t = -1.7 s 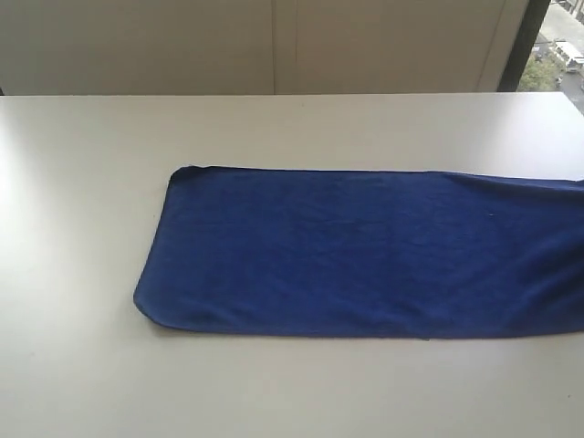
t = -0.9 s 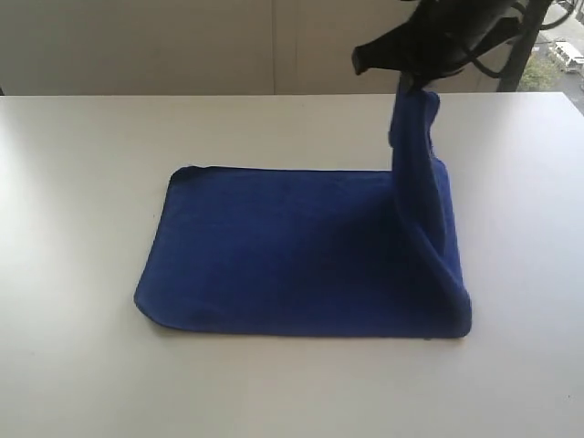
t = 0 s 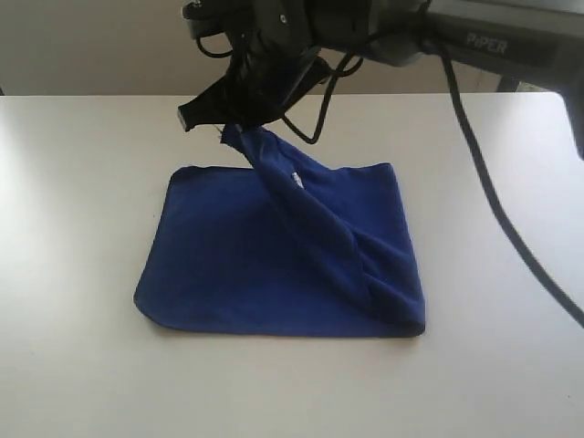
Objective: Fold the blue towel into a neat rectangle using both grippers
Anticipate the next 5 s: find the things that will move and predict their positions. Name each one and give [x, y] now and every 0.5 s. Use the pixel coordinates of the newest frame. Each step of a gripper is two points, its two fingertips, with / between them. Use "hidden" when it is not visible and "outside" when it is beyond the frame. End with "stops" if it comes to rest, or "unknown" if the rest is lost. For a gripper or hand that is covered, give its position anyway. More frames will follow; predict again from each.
blue towel: [284, 250] [278, 253] [272, 255] [269, 255] [269, 255] [269, 255] [269, 255] [269, 255] [269, 255] [272, 255] [275, 255]
robot's left gripper: outside outside outside outside outside outside outside outside outside outside [185, 258]/[188, 258]
robot's right gripper: [240, 122]/[242, 122] [184, 166]/[185, 165] [163, 241]/[165, 240] [127, 235]/[168, 223] [200, 147]/[220, 143] [338, 164]/[338, 164] [351, 172]/[351, 172] [339, 184]/[339, 184] [339, 198]/[339, 198] [357, 198]/[357, 198] [360, 165]/[360, 165]

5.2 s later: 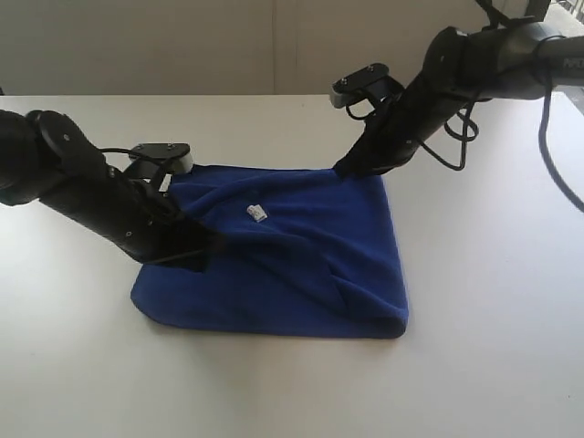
blue towel: [275, 255] [275, 255] [275, 255] [275, 256] [276, 260] [276, 263] [276, 264] [276, 266] [276, 267] [270, 264] [260, 258]
robot's left gripper: [204, 263]/[207, 263] [216, 263]/[219, 263] [209, 256]/[212, 256] [267, 225]/[270, 226] [259, 266]/[262, 267] [202, 287]/[205, 288] [223, 233]/[226, 234] [180, 296]/[182, 297] [227, 233]/[230, 234] [205, 230]/[207, 231] [201, 207]/[204, 208]
robot's right gripper: [358, 173]/[358, 173] [360, 195]/[360, 195] [367, 200]/[368, 200] [344, 189]/[344, 189] [344, 196]/[344, 196] [344, 195]/[344, 195] [342, 194]/[342, 194] [340, 195]/[340, 195] [340, 196]/[340, 195] [350, 201]/[351, 201] [357, 208]/[357, 208]

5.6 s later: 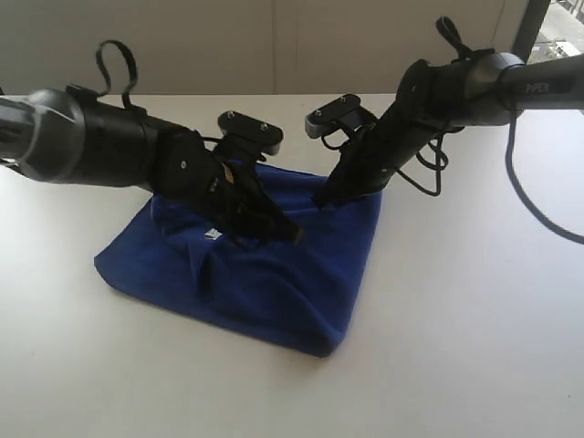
blue towel: [249, 252] [248, 249] [239, 260] [230, 270] [230, 270] [234, 270] [243, 271] [251, 270] [258, 267] [265, 265] [275, 264]
robot's left gripper: [268, 225]/[271, 226] [267, 258]/[270, 259] [243, 261]/[246, 263] [223, 238]/[226, 239] [193, 273]/[196, 273] [184, 300]/[188, 300] [168, 285]/[171, 286] [177, 259]/[180, 260] [184, 244]/[187, 245] [192, 265]/[196, 266] [219, 265]/[222, 266]
robot's right gripper: [334, 200]/[334, 200] [342, 210]/[343, 210] [367, 236]/[367, 235] [340, 208]/[340, 208] [292, 197]/[292, 197] [284, 218]/[284, 218] [305, 223]/[305, 223] [352, 259]/[353, 259] [338, 250]/[338, 250] [330, 259]/[330, 259] [354, 255]/[354, 255]

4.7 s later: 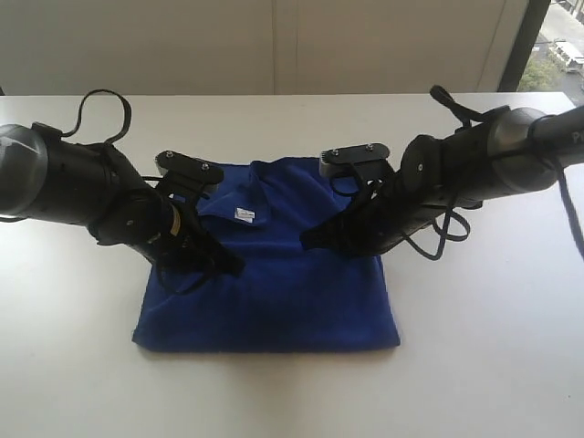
blue towel: [267, 264] [280, 265] [292, 266] [304, 267] stops
robot's left gripper: [201, 266]/[204, 267] [230, 268]/[233, 269] [219, 268]/[222, 269] [205, 206]/[208, 208] [242, 194]/[245, 196] [273, 213]/[282, 230] [271, 210]/[279, 243] [276, 228]/[276, 231] [241, 191]/[243, 194] [232, 182]/[234, 184] [221, 189]/[223, 190]
robot's right gripper: [342, 255]/[342, 255] [358, 255]/[358, 255] [371, 254]/[371, 254] [375, 221]/[375, 221] [382, 200]/[382, 200] [386, 207]/[386, 207] [387, 209]/[388, 209] [388, 210]/[388, 210] stops

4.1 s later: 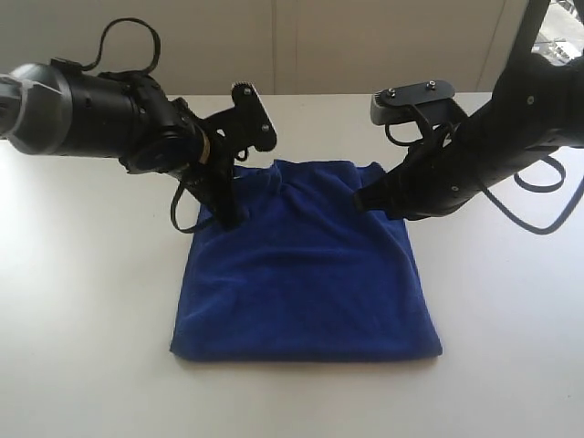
robot's left gripper: [230, 175]/[232, 178] [225, 196]/[227, 198] [221, 185]/[223, 187] [196, 159]/[215, 175] [166, 142]/[198, 167] [155, 127]/[174, 134] [182, 146]/[207, 152] [191, 159]/[220, 165] [200, 179]/[229, 185] [197, 190]/[226, 195] [195, 192]/[224, 198]
robot's right gripper: [388, 211]/[388, 211] [388, 214]/[388, 214] [389, 214]/[389, 214] [389, 214]/[389, 214] [405, 188]/[405, 188] [418, 162]/[418, 162] [376, 159]/[386, 160] [356, 170]/[369, 172] [343, 180]/[357, 182] [352, 162]/[353, 162] [383, 155]/[384, 154]

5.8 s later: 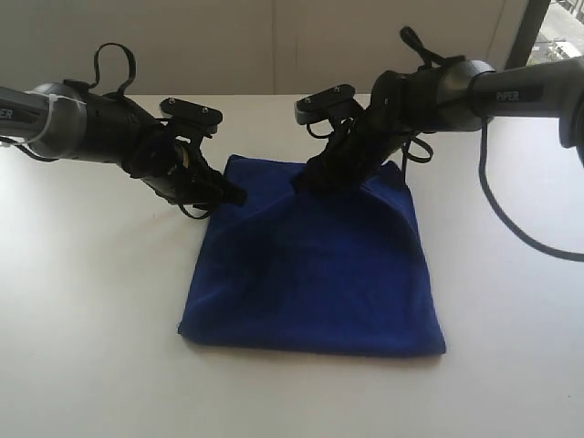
robot's right gripper: [311, 191]/[339, 180] [319, 149]/[348, 137] [329, 197]/[358, 192] [301, 198]/[329, 191] [290, 194]/[317, 183] [286, 215]/[310, 201] [303, 206]/[304, 206] [300, 183]/[303, 181] [290, 196]/[308, 184] [285, 216]/[303, 200] [297, 204]/[299, 202]

